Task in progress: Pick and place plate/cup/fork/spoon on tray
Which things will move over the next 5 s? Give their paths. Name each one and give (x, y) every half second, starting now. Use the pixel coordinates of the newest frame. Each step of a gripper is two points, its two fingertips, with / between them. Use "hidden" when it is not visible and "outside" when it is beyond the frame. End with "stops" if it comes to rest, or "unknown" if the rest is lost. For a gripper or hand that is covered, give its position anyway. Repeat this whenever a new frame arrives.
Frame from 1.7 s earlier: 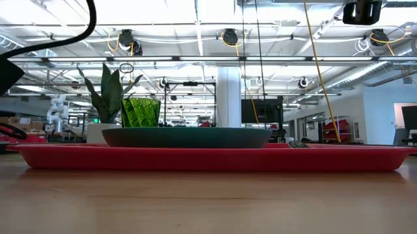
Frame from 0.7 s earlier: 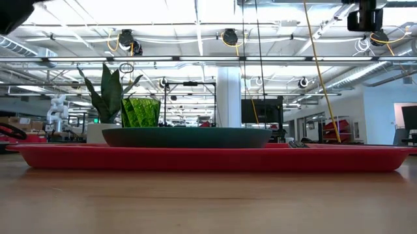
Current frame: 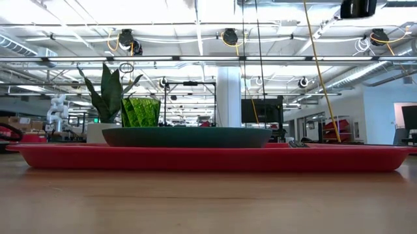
fork with wooden handle: hidden (304, 34) (295, 30) (292, 32) (296, 27) (304, 20) (313, 19) hidden hidden hidden hidden
robot's left gripper: outside (269, 39)/(269, 39) (275, 25)/(275, 25) (276, 28)/(276, 28) (281, 23)/(281, 23) (285, 19)/(285, 19) (289, 14)/(290, 14) outside outside outside outside
robot's right gripper: outside outside (374, 6)/(374, 6) (320, 35)/(320, 35) (302, 26)/(304, 37) (294, 28)/(296, 40) (301, 31)/(302, 35) outside outside outside outside

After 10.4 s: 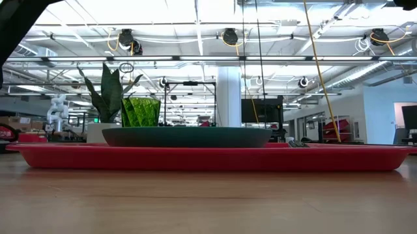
fork with wooden handle: hidden hidden hidden (343, 31) (324, 52) (305, 73) (289, 92) (285, 106) (293, 114) (294, 119) (292, 122)
robot's right gripper: outside outside outside (267, 22)/(267, 22) (244, 44)/(244, 44) (229, 51)/(229, 51) (225, 77)/(225, 77) (230, 86)/(230, 86) (240, 97)/(240, 97) (242, 105)/(242, 105) (242, 102)/(243, 107)

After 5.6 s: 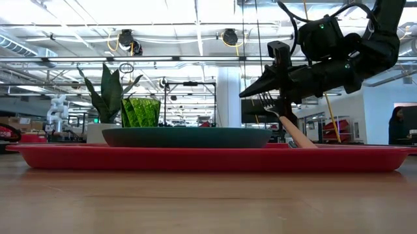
fork with wooden handle: (291, 127) (296, 145) (297, 149) stops
robot's right gripper: (240, 97)/(244, 111) (245, 96)/(248, 108) (245, 59)/(247, 73) (281, 55)/(283, 70) outside outside (274, 41)/(279, 56) (294, 85)/(303, 92) (298, 86)/(308, 94) (286, 94)/(298, 100) (286, 121)/(299, 125)

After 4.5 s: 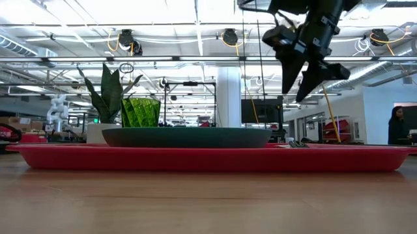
fork with wooden handle: (297, 149) (297, 149) (297, 149) (297, 149) (297, 149) (297, 149) (297, 149) (297, 149) (296, 149) (293, 146) (324, 142)
robot's right gripper: (286, 94)/(298, 100) (286, 121)/(299, 125) (278, 131)/(293, 134) (280, 137)/(295, 140) (275, 141)/(292, 146) (276, 142)/(293, 147) (268, 145)/(285, 152) (273, 147)/(287, 152) (279, 149)/(282, 150) (278, 144)/(278, 144) (299, 136)/(299, 136)

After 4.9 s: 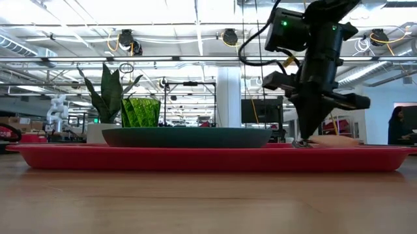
fork with wooden handle: (326, 141) (317, 146) (309, 149) stops
robot's right gripper: (306, 138)/(306, 138) (298, 138)/(301, 139) (287, 142)/(307, 149) (277, 135)/(296, 144) (295, 140)/(316, 148) (287, 135)/(303, 143) (263, 98)/(275, 113) (275, 121)/(288, 129) (281, 93)/(292, 96) (293, 123)/(307, 122) (296, 138)/(310, 137)

